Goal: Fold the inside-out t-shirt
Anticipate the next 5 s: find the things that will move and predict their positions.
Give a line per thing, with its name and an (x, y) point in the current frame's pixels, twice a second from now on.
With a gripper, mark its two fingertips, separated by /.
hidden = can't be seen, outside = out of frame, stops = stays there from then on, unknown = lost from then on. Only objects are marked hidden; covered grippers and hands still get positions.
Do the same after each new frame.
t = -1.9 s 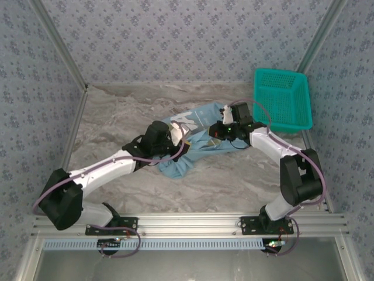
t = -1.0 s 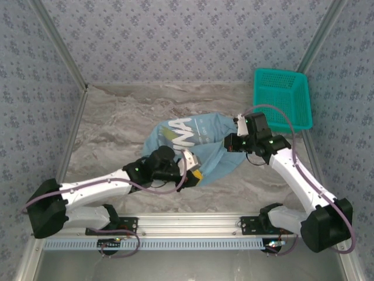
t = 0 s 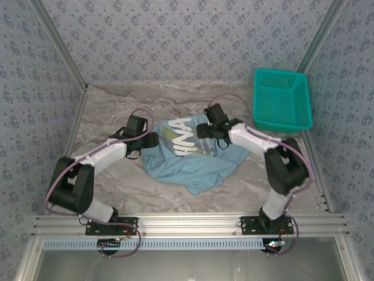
light blue t-shirt: (196, 151) (196, 150) (192, 129) (192, 117) (192, 129) (193, 136) (193, 135) (198, 133) (202, 137) (203, 138) (199, 136)
robot's left gripper: (142, 140)/(154, 139) (148, 138)/(155, 136) (145, 111)/(145, 111) (161, 138)/(166, 140) (167, 149)/(176, 151) (157, 153)/(168, 154) (167, 156)/(177, 157) (180, 151)/(180, 151) (181, 146)/(181, 146) (181, 147)/(181, 147) (169, 144)/(169, 144)
robot's right gripper: (202, 131)/(216, 129) (207, 121)/(215, 120) (212, 98)/(212, 98) (231, 129)/(240, 129) (211, 143)/(222, 142) (180, 151)/(190, 147) (195, 136)/(195, 136) (200, 137)/(201, 137) (199, 150)/(206, 146) (193, 158)/(203, 151) (197, 146)/(197, 146)

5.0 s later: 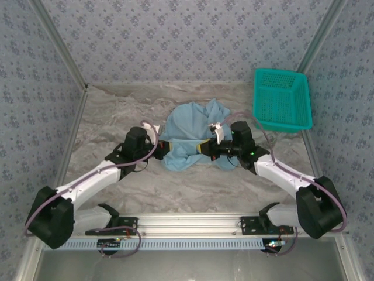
light blue t-shirt: (199, 136) (198, 142) (196, 143) (196, 144) (199, 143) (202, 142) (201, 142) (200, 142) (200, 142) stops
robot's left gripper: (169, 144)/(169, 144) (163, 143)/(173, 147) (186, 165)/(190, 170) (183, 152)/(193, 159) (188, 151)/(188, 151) (184, 147)/(184, 147) (183, 148)/(183, 148) (183, 148)/(183, 148) (183, 148)/(183, 148) (182, 148)/(182, 148) (170, 139)/(170, 139)
robot's right gripper: (197, 146)/(197, 146) (195, 145)/(195, 145) (195, 142)/(195, 142) (196, 142)/(196, 142) (201, 145)/(201, 144) (205, 147)/(211, 144) (201, 157)/(205, 153) (191, 162)/(192, 161) (186, 151)/(190, 149) (180, 144)/(180, 144) (194, 141)/(194, 141)

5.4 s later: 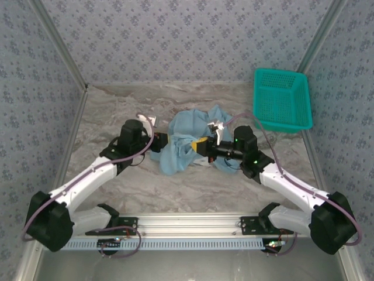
light blue t-shirt: (196, 140) (197, 141) (198, 142) (201, 142) (204, 145) (205, 150) (207, 155) (207, 155) (207, 155) (205, 153) (202, 152)
robot's left gripper: (164, 135)/(167, 136) (162, 136)/(172, 140) (182, 149)/(196, 156) (187, 146)/(188, 147) (195, 157)/(195, 157) (177, 139)/(178, 140) (169, 134)/(179, 139) (190, 137)/(202, 146) (197, 134)/(202, 137) (191, 132)/(191, 132) (189, 133)/(189, 133)
robot's right gripper: (192, 144)/(192, 144) (195, 135)/(195, 135) (196, 134)/(196, 134) (204, 132)/(204, 132) (209, 131)/(209, 131) (208, 144)/(208, 144) (202, 132)/(202, 132) (200, 127)/(200, 127) (200, 128)/(200, 128) (206, 129)/(209, 130) (196, 150)/(206, 146)

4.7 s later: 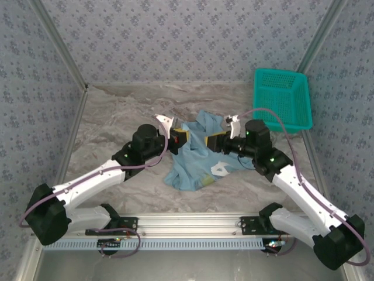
light blue t-shirt: (204, 152) (200, 152) (199, 146) (198, 146) (198, 149) stops
robot's left gripper: (188, 132)/(188, 132) (187, 132)/(187, 132) (180, 128)/(180, 128) (179, 130)/(179, 130) (180, 128)/(180, 128) (181, 129)/(181, 129) (178, 129)/(178, 129) (167, 131)/(175, 132) (173, 133)/(180, 137) (188, 140)/(190, 142) (188, 141)/(188, 141)
robot's right gripper: (205, 138)/(212, 136) (199, 150)/(200, 149) (200, 137)/(200, 137) (194, 137)/(194, 136) (202, 143)/(208, 140) (188, 149)/(194, 142) (190, 144)/(190, 144) (191, 143)/(191, 143) (191, 142)/(191, 142) (192, 142)/(192, 142) (195, 142)/(195, 141)

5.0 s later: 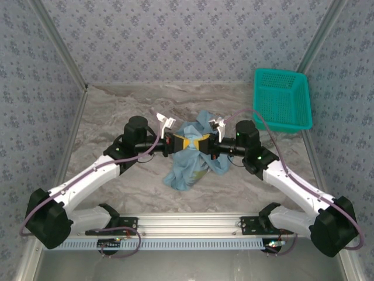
robot's left gripper: (188, 141)/(188, 141) (189, 138)/(189, 138) (190, 138)/(190, 138) (175, 134)/(186, 141) (177, 136)/(190, 147) (188, 137)/(188, 138) (177, 133)/(177, 133) (180, 144)/(180, 144) (179, 151)/(179, 151) stops
robot's right gripper: (194, 142)/(195, 141) (196, 146)/(203, 139) (192, 144)/(192, 144) (207, 137)/(207, 137) (208, 135)/(208, 134) (209, 135)/(209, 134) (220, 135)/(220, 135) (221, 145)/(222, 145) (217, 150)/(223, 149) (207, 150)/(216, 145) (213, 141)/(214, 141)

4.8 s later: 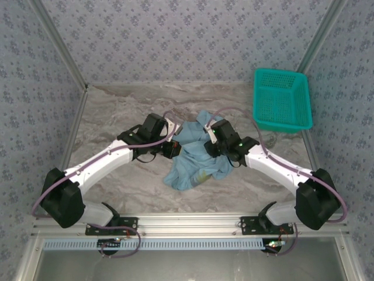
light blue t-shirt: (200, 151) (200, 151) (201, 151) (202, 151) (202, 151) (202, 151) (202, 151) (202, 151) (202, 151) (203, 146) (197, 140)
robot's left gripper: (180, 150)/(180, 150) (181, 149)/(181, 149) (186, 145)/(186, 145) (201, 143)/(201, 143) (197, 143)/(197, 143) (206, 145)/(210, 147) (202, 143)/(206, 150) (178, 154)/(187, 159) (177, 157)/(186, 160) (183, 154)/(183, 154) (150, 122)/(150, 122)
robot's right gripper: (208, 145)/(213, 143) (224, 136)/(224, 136) (229, 138)/(229, 138) (239, 129)/(240, 129) (229, 132)/(230, 132) (237, 139)/(237, 139) (238, 134)/(238, 134) (236, 131)/(237, 131) (237, 130)/(237, 130) (238, 123)/(238, 123) (241, 103)/(241, 103)

